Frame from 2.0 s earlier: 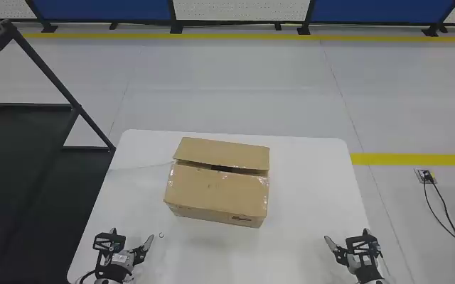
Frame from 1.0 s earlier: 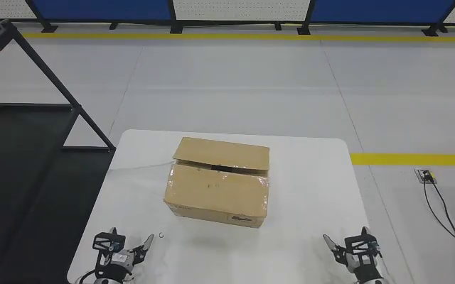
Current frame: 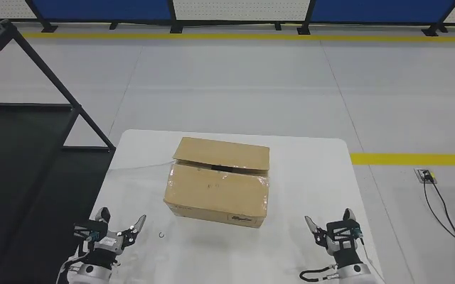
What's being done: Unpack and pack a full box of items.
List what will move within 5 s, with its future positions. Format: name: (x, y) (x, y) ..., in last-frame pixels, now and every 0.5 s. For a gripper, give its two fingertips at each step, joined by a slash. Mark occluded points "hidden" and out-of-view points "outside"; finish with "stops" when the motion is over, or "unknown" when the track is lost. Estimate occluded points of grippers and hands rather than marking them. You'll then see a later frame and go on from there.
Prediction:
robot's left gripper: (101, 209)/(147, 217) (117, 186)/(158, 192) (124, 184)/(164, 190) (134, 186)/(174, 197) (140, 190)/(181, 204) (129, 190)/(171, 199) (115, 189)/(158, 192) (115, 189)/(158, 194) (115, 190)/(158, 195) (121, 187)/(164, 195) (141, 195)/(180, 219)
robot's right gripper: (303, 218)/(349, 210) (299, 213)/(344, 206) (297, 210)/(340, 204) (294, 211)/(332, 203) (294, 215)/(319, 201) (286, 204)/(307, 193) (287, 189)/(302, 184) (279, 178)/(284, 177) (286, 188)/(277, 182) (291, 211)/(277, 197) (286, 230)/(274, 212)

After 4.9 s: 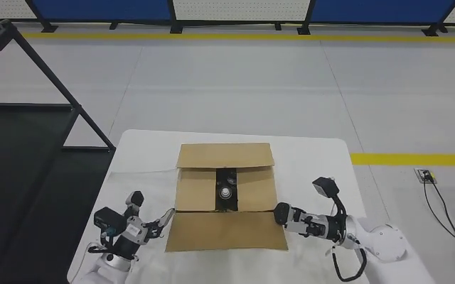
robot's left gripper: (135, 191)/(175, 212) (149, 202)/(185, 230) (147, 201)/(184, 226) (147, 201)/(184, 226) (147, 201)/(184, 226) (147, 201)/(184, 226) (147, 201)/(184, 226) (147, 201)/(184, 226) (149, 201)/(186, 227) (150, 205)/(187, 230) (148, 206)/(185, 232)
robot's right gripper: (287, 227)/(275, 210) (285, 217)/(274, 213) (289, 206)/(275, 209) (287, 160)/(269, 182) (273, 145)/(262, 168) (268, 127)/(256, 151) (258, 104)/(255, 129) (243, 96)/(251, 119) (242, 101)/(250, 126) (246, 99)/(255, 127) (240, 106)/(252, 133)

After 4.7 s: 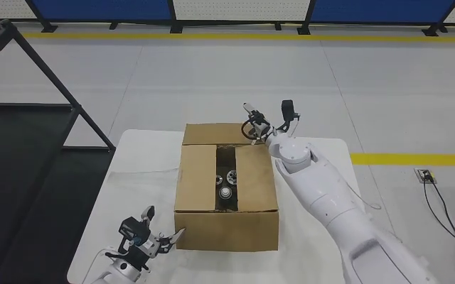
robot's left gripper: (149, 206)/(186, 231) (148, 207)/(185, 233) (142, 204)/(181, 229) (112, 195)/(153, 210) (110, 194)/(152, 207) (107, 194)/(149, 206) (107, 196)/(149, 208) (111, 197)/(153, 211) (93, 200)/(135, 210) (92, 199)/(135, 208) (82, 201)/(125, 209)
robot's right gripper: (244, 102)/(254, 130) (238, 109)/(251, 135) (237, 104)/(246, 132) (225, 130)/(231, 150) (221, 137)/(230, 157) (208, 149)/(220, 169) (203, 147)/(211, 168) (194, 132)/(199, 155) (171, 128)/(181, 151) (174, 125)/(181, 150) (151, 133)/(164, 154)

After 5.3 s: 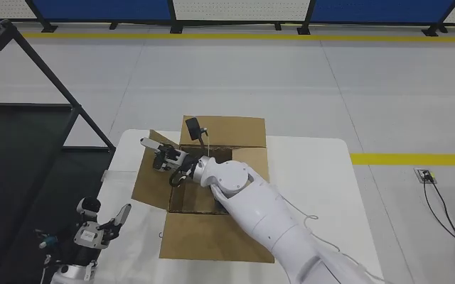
robot's left gripper: (88, 198)/(131, 207) (100, 189)/(142, 195) (97, 196)/(138, 198) (93, 201)/(134, 201) (90, 204)/(131, 203) (90, 203)/(131, 203) (77, 196)/(125, 199) (87, 194)/(137, 210) (149, 180)/(192, 203) (136, 182)/(175, 194) (146, 174)/(186, 191)
robot's right gripper: (142, 139)/(157, 159) (144, 136)/(155, 155) (165, 126)/(169, 142) (169, 126)/(173, 142) (167, 133)/(173, 148) (187, 148)/(182, 162) (188, 159)/(185, 171) (197, 154)/(194, 165) (236, 166)/(222, 168) (241, 169)/(226, 171) (238, 171)/(225, 172)

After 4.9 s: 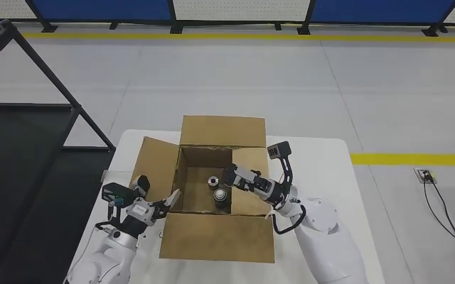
robot's left gripper: (142, 177)/(182, 192) (162, 167)/(202, 185) (181, 164)/(213, 179) (188, 166)/(218, 179) (163, 163)/(197, 176) (131, 169)/(167, 174) (145, 152)/(183, 167) (198, 157)/(235, 188) (206, 154)/(232, 175) (208, 164)/(233, 182) (226, 171)/(246, 180)
robot's right gripper: (237, 169)/(224, 171) (245, 180)/(230, 178) (253, 194)/(237, 186) (257, 202)/(240, 194) (251, 194)/(236, 188) (245, 190)/(231, 185) (246, 192)/(232, 187) (255, 205)/(240, 196) (274, 219)/(254, 205) (273, 220)/(254, 206) (281, 223)/(260, 209)

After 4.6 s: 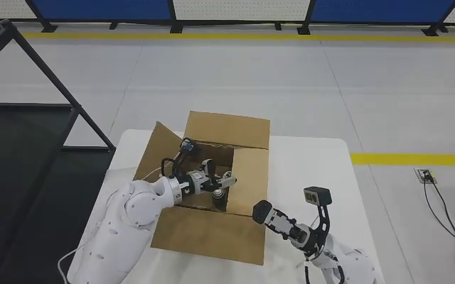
cardboard box: (218, 185) (221, 186) (224, 186) (225, 187) (225, 187) (228, 188) (230, 189) (230, 189) (230, 189) (232, 188) (234, 187)
robot's left gripper: (213, 164)/(237, 181) (228, 174)/(247, 180) (236, 174)/(252, 178) (241, 171)/(257, 180) (235, 177)/(253, 182) (245, 179)/(258, 182) (251, 178)/(259, 184) (272, 177)/(285, 197) (290, 179)/(309, 202) (287, 172)/(304, 194) (236, 153)/(253, 178)
robot's right gripper: (274, 220)/(255, 206) (283, 224)/(261, 210) (285, 227)/(263, 212) (282, 231)/(260, 213) (284, 232)/(262, 214) (287, 236)/(264, 217) (284, 238)/(262, 217) (275, 256)/(259, 227) (283, 260)/(267, 225) (304, 229)/(292, 209) (308, 193)/(304, 195)

